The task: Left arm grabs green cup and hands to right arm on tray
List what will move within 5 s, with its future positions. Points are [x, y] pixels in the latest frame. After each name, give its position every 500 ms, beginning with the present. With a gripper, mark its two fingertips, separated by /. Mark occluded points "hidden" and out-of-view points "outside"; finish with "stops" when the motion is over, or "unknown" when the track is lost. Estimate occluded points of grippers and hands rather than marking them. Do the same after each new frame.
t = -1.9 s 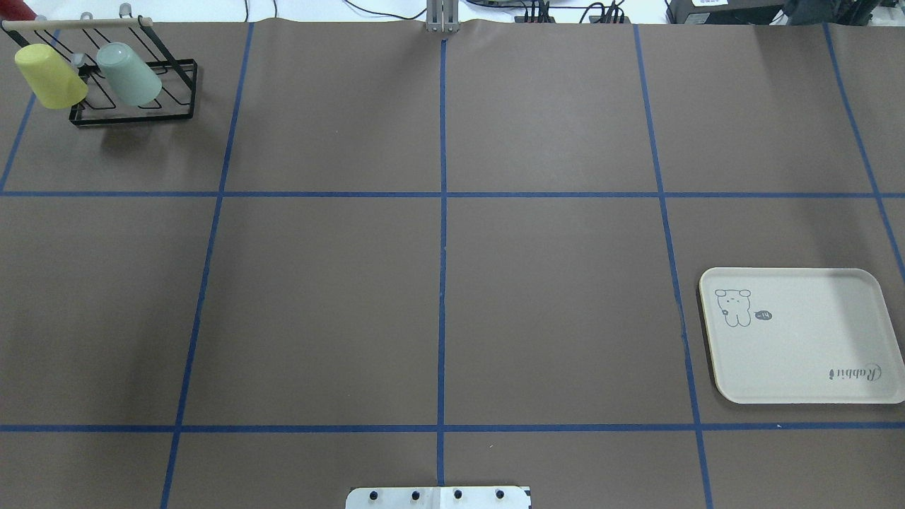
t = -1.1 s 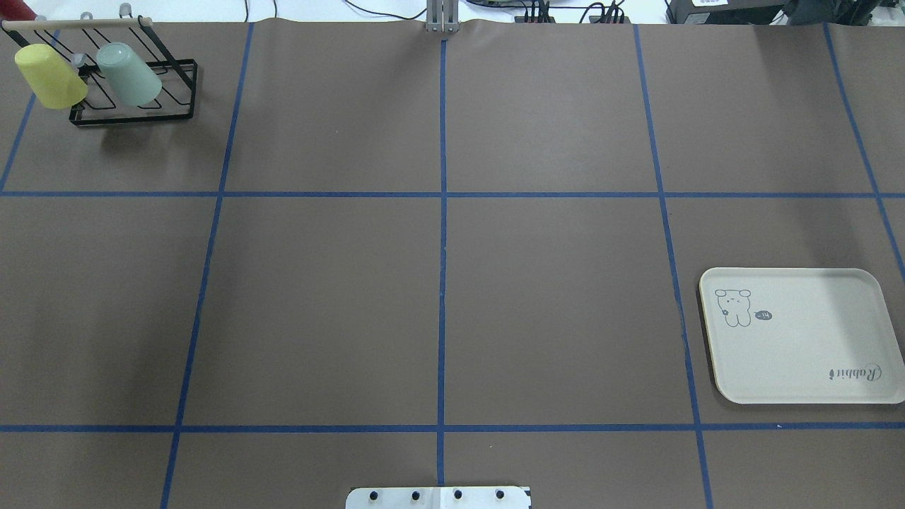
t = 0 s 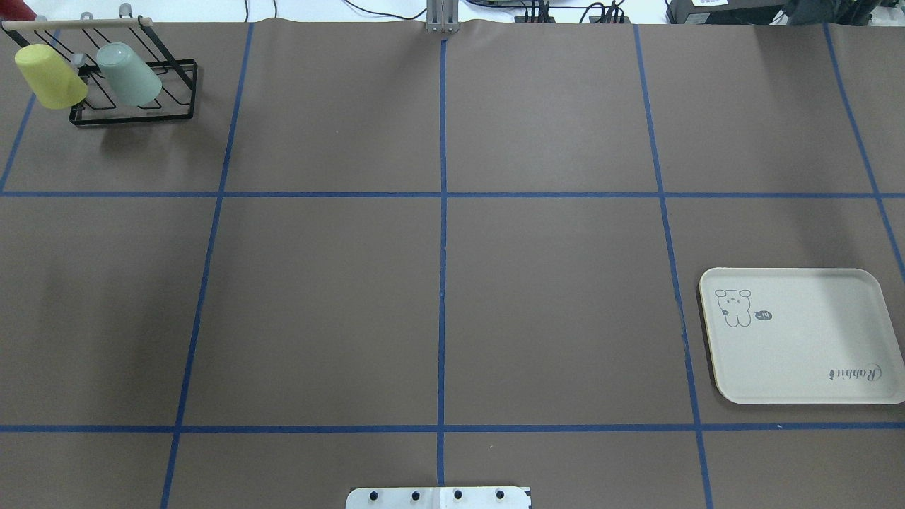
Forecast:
pale green cup: [129, 73] [129, 73] [129, 73] [129, 73] [129, 73] [129, 73] [129, 73] [130, 73] [132, 71] [125, 55] [111, 38]
robot's left gripper: outside outside [5, 62]/[56, 68] [66, 58]/[117, 63] [87, 63]/[139, 70] [93, 58]/[144, 66] [94, 61]/[144, 69] [101, 63]/[145, 70] [108, 61]/[143, 67] [97, 44]/[133, 49] [86, 26]/[122, 31]

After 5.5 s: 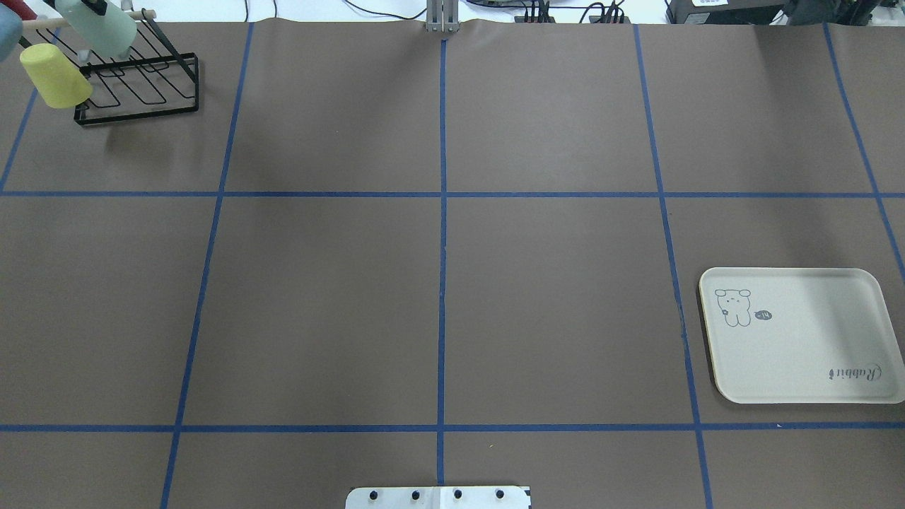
pale green cup: [99, 23] [110, 37] [162, 40] [222, 56] [286, 89] [341, 147] [375, 170] [392, 169] [408, 185] [420, 217] [420, 228]
robot's left gripper: [68, 12]/[104, 15] [74, 25]/[107, 24] [127, 33]/[160, 21] [200, 56]/[230, 33] [258, 95]/[288, 68] [314, 157]/[345, 128] [342, 183]/[372, 147] [361, 179]/[389, 134] [372, 197]/[401, 147] [384, 232]/[416, 181] [382, 242]/[414, 192]
robot's right gripper: outside [904, 156]/outside [823, 123]/[865, 122] [717, 92]/[758, 106] [649, 79]/[686, 106] [571, 109]/[594, 143] [499, 172]/[505, 208] [474, 200]/[468, 237] [459, 192]/[451, 228] [457, 178]/[445, 217] [451, 177]/[441, 210]

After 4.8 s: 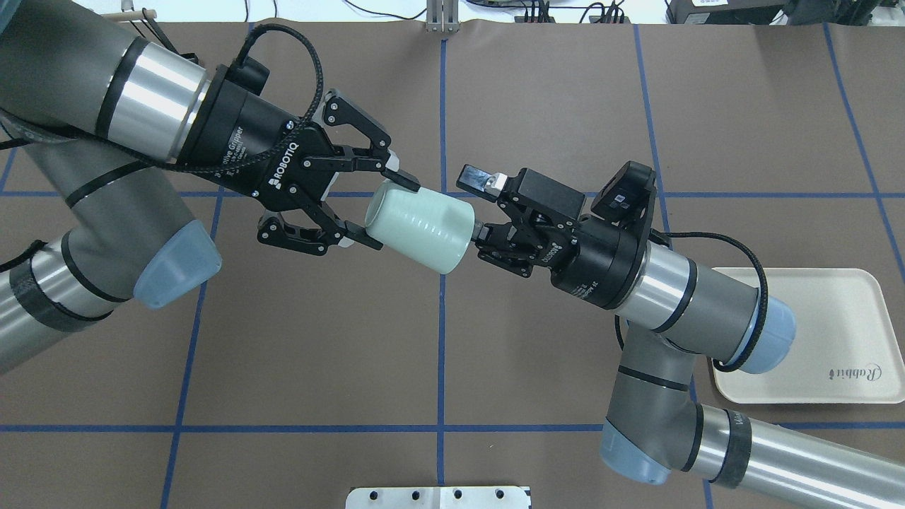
pale green cup: [421, 226] [419, 229] [419, 231] [421, 234] [429, 221] [465, 204] [500, 187] [571, 150] [674, 115] [749, 122] [779, 136]
robot's left gripper: [383, 239]/[415, 189] [380, 247]/[413, 197] [379, 249]/[413, 199] [378, 248]/[413, 199] [364, 254]/[413, 185] [363, 249]/[412, 179] [355, 228]/[402, 163] [266, 159]/[303, 105] [122, 113]/[151, 80] outside/[15, 72] outside
robot's right gripper: [457, 176]/[444, 214] [445, 183]/[438, 208] [438, 195]/[435, 204] [446, 206]/[442, 213] [446, 206]/[445, 208] [462, 210]/[461, 212] [494, 188]/[494, 189] [570, 132]/[571, 133] [675, 95]/[676, 96] [751, 113]/[752, 114] [775, 126]/[777, 127]

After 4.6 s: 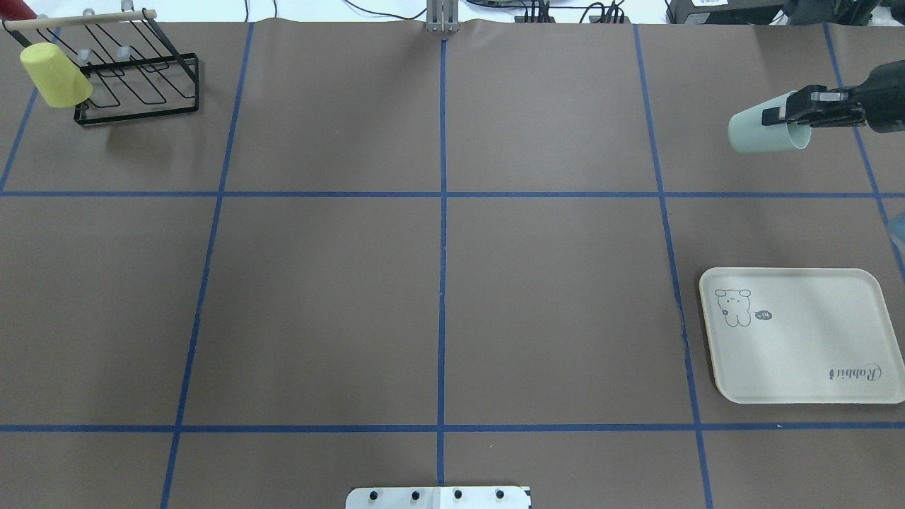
pale green cup: [769, 126] [783, 140] [793, 170] [797, 226] [801, 276] [804, 289] [802, 291] [797, 294] [792, 297] stops
robot's right gripper: [762, 118]/[763, 119] [777, 129]/[779, 129] [785, 158]/[787, 158] [779, 230]/[781, 230] [777, 277]/[779, 276] [780, 290]/[782, 290] [777, 294]/[779, 293] [777, 300]/[779, 299] [767, 296]/[770, 295] [747, 291]/[793, 280] [770, 255]/[831, 237]

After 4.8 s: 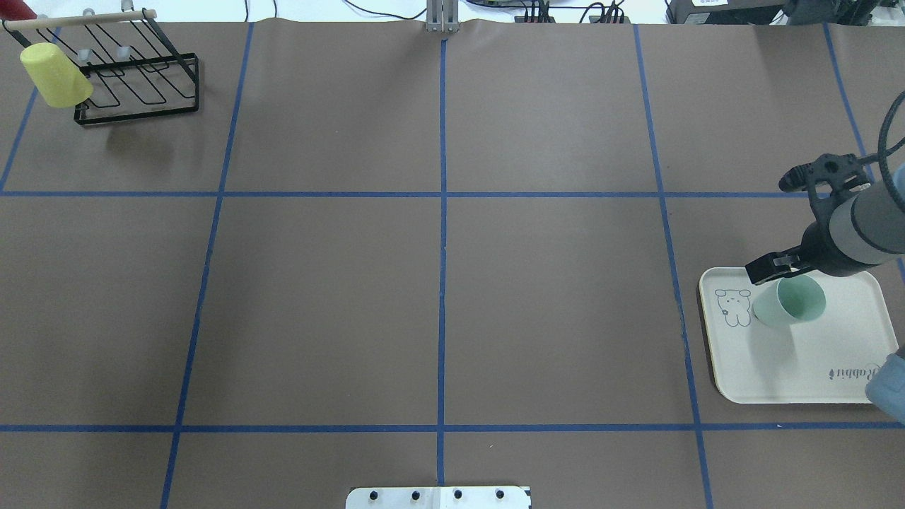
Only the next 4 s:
robot's right gripper: [755, 277]/[814, 263] [801, 218]/[862, 196] outside outside outside outside outside stops

